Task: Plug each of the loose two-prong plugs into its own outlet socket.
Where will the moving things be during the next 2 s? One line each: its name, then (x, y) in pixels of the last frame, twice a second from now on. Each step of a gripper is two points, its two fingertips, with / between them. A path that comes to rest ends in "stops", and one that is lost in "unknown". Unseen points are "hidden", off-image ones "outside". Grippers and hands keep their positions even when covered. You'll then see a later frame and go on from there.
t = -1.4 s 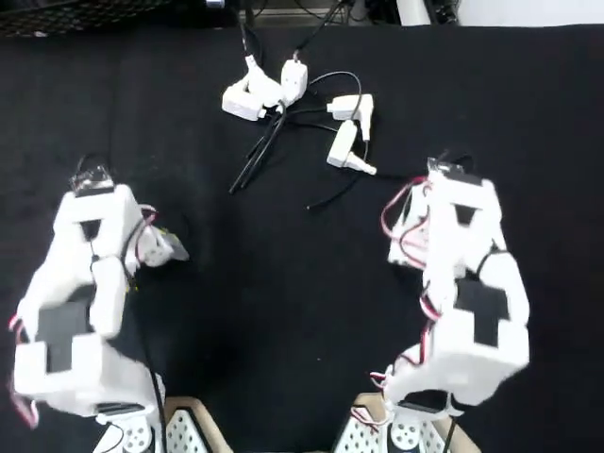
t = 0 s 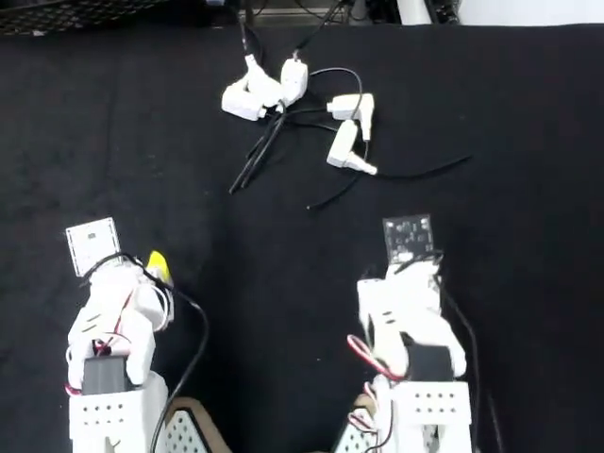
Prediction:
left gripper: (157, 253)/(142, 263) (158, 272)/(144, 280) (160, 288)/(144, 293) stops
right gripper: (398, 280)/(383, 282) (404, 292)/(389, 293) (408, 302)/(394, 302) stops

